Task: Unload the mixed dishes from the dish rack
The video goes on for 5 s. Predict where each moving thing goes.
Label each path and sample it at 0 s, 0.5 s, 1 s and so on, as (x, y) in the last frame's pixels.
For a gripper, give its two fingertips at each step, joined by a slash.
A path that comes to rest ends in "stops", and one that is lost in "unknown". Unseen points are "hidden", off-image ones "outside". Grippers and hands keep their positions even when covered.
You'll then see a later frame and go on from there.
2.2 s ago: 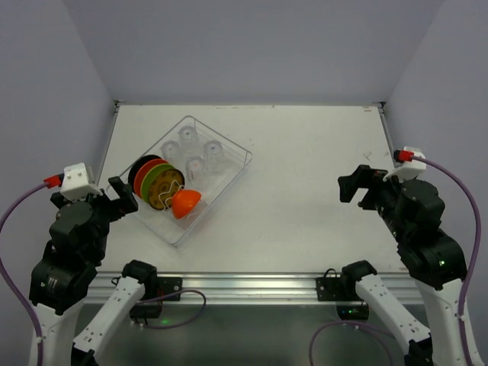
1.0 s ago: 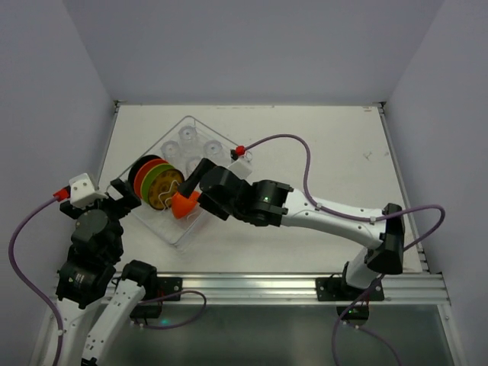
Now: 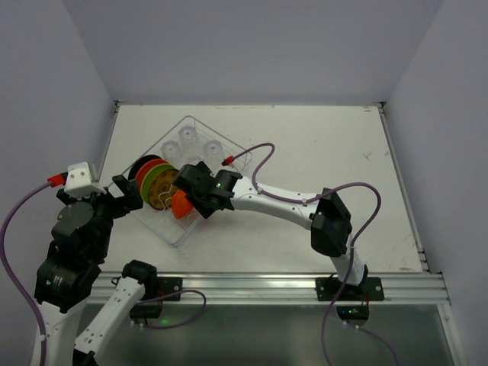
orange bowl: (185, 203) (185, 203) (185, 203) (183, 203) (181, 201) (180, 201) (179, 200) (178, 198) (177, 193) (203, 168) (283, 119)
robot's left gripper: (100, 188)/(134, 180) (105, 190)/(139, 184) (107, 189)/(141, 184) (107, 190)/(142, 185) (107, 191)/(142, 186) (108, 191)/(142, 186) (109, 191)/(143, 187) (109, 191)/(143, 187) (107, 192)/(141, 188) (93, 198)/(126, 189) (95, 200)/(128, 188)
robot's right gripper: (181, 185)/(199, 204) (178, 188)/(195, 207) (174, 185)/(191, 204) (173, 187)/(187, 202) (172, 190)/(183, 201) (174, 193)/(182, 201) (176, 196)/(181, 201) (175, 195)/(177, 197) (169, 193)/(170, 194) (181, 175)/(182, 176) (275, 117)/(277, 117)

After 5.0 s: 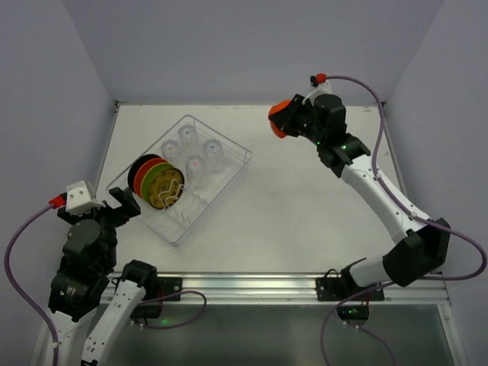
orange bowl: (282, 119) (301, 128) (295, 143) stops
yellow patterned plate: (165, 189) (165, 189) (165, 189) (165, 189) (165, 189) (165, 189) (166, 189) (165, 183) (167, 173) (185, 167) (221, 183)
robot's left gripper: (95, 200)/(128, 188) (95, 195)/(128, 184) (111, 187)/(144, 180) (118, 186)/(151, 180) (136, 178)/(166, 181) (150, 178)/(164, 182) (153, 180)/(157, 182) (155, 178)/(158, 179) (153, 166)/(154, 166) (165, 167)/(166, 167) (205, 191)/(206, 191)
robot's right gripper: (271, 117)/(272, 118) (290, 137)/(291, 137) (287, 149)/(289, 148) (285, 151)/(293, 146) (308, 163)/(335, 159) (292, 188)/(312, 181) (291, 188)/(309, 180) (290, 188)/(309, 180) (289, 188)/(308, 180) (272, 191)/(285, 183) (244, 192)/(254, 183)

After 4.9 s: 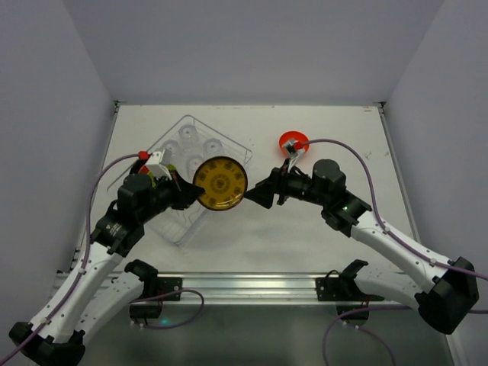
yellow patterned plate: (220, 183) (224, 186) (226, 188) (225, 190) (276, 168) (334, 163) (337, 169) stops
robot's left gripper: (202, 189)/(202, 189) (214, 195)/(214, 195) (210, 196)/(210, 196) (206, 199)/(209, 198) (148, 181)/(175, 175) (134, 191)/(163, 185) (138, 190)/(167, 185) (141, 183)/(172, 179) (148, 177)/(177, 181) (142, 172)/(165, 177) (145, 172)/(158, 176)
robot's right gripper: (245, 194)/(255, 185) (242, 188)/(247, 184) (242, 183)/(246, 180) (244, 181)/(244, 180) (294, 170)/(294, 170) (348, 182)/(348, 183) (351, 177)/(353, 181) (365, 156)/(376, 178) (341, 164)/(355, 176) (338, 167)/(353, 175) (337, 167)/(351, 175)

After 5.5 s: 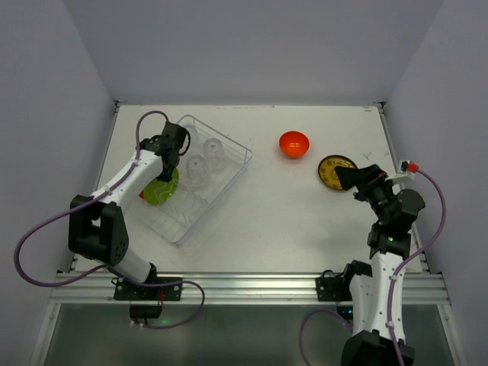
green plate: (160, 184) (162, 182) (165, 163) (179, 143) (211, 154) (237, 182) (252, 197) (261, 201) (334, 169) (347, 168) (342, 170)
robot's left gripper: (149, 176)/(157, 179) (153, 179)/(153, 179) (153, 163)/(153, 163) (156, 148)/(156, 148) (196, 167)/(196, 167) (222, 192)/(222, 192) (239, 208)/(240, 208) (225, 197)/(242, 197) (161, 183)/(189, 178) (165, 193)/(194, 192) (167, 194)/(196, 194)
robot's right gripper: (337, 166)/(351, 174) (337, 166)/(351, 174) (337, 166)/(350, 175) (328, 167)/(340, 175) (286, 191)/(294, 188) (267, 193)/(276, 187) (269, 190)/(274, 186) (276, 189)/(277, 189) (352, 177)/(352, 177) (364, 175)/(364, 176) (359, 171)/(363, 176)

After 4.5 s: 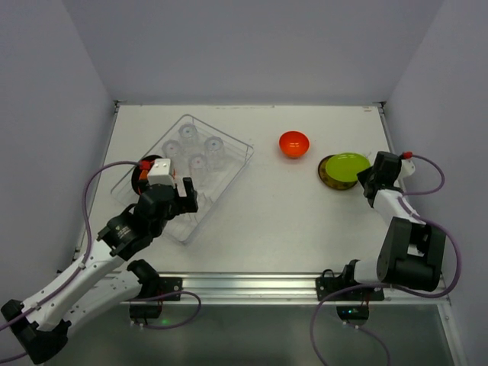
orange plate: (156, 180) (156, 180) (156, 180) (156, 180) (156, 180) (157, 179) (158, 176) (180, 176) (219, 180) (247, 189) (251, 189)
robot's left gripper: (166, 193)/(195, 192) (167, 194)/(195, 195) (162, 177)/(193, 180) (143, 166)/(170, 173) (144, 166)/(164, 173) (143, 172)/(158, 177) (148, 172)/(148, 172) (152, 151)/(153, 151) (198, 176)/(198, 176) (231, 196)/(231, 196) (226, 197)/(234, 196)
robot's right gripper: (364, 175)/(364, 175) (358, 171)/(363, 177) (350, 160)/(367, 178) (317, 163)/(337, 169) (309, 166)/(326, 169) (308, 168)/(325, 169) (308, 168)/(324, 169) (307, 168)/(323, 169) (276, 189)/(284, 183) (265, 187)/(277, 179) (267, 185)/(268, 185)

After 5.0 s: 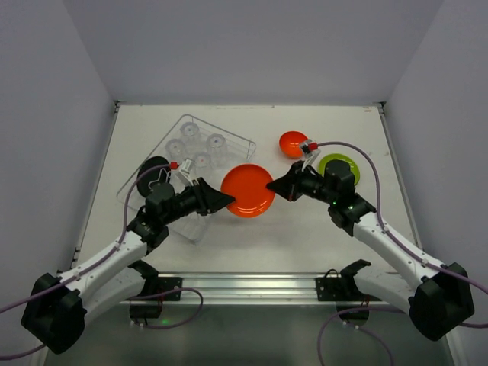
orange plate: (248, 191) (335, 154) (347, 166) (342, 166) (339, 170) stops
black plate: (154, 177) (154, 177) (154, 177) (154, 177) (154, 177) hidden (154, 177) (154, 177) (154, 174) (157, 157) (208, 165)
robot's left gripper: (228, 198)/(234, 198) (159, 178)/(186, 177) (148, 191)/(176, 189) (150, 191)/(178, 189) (152, 192)/(181, 190) (147, 169)/(177, 173) (135, 169)/(159, 174) (138, 169)/(148, 172) (141, 167)/(142, 168) (137, 154)/(138, 154) (194, 173)/(195, 173)
robot's right gripper: (267, 185)/(267, 185) (348, 166)/(349, 167) (356, 179)/(356, 180) (352, 170)/(355, 176) (349, 166)/(358, 183) (322, 162)/(341, 172) (309, 170)/(325, 176) (307, 171)/(322, 174) (306, 172)/(321, 175) (305, 172)/(319, 174) (279, 192)/(286, 188)

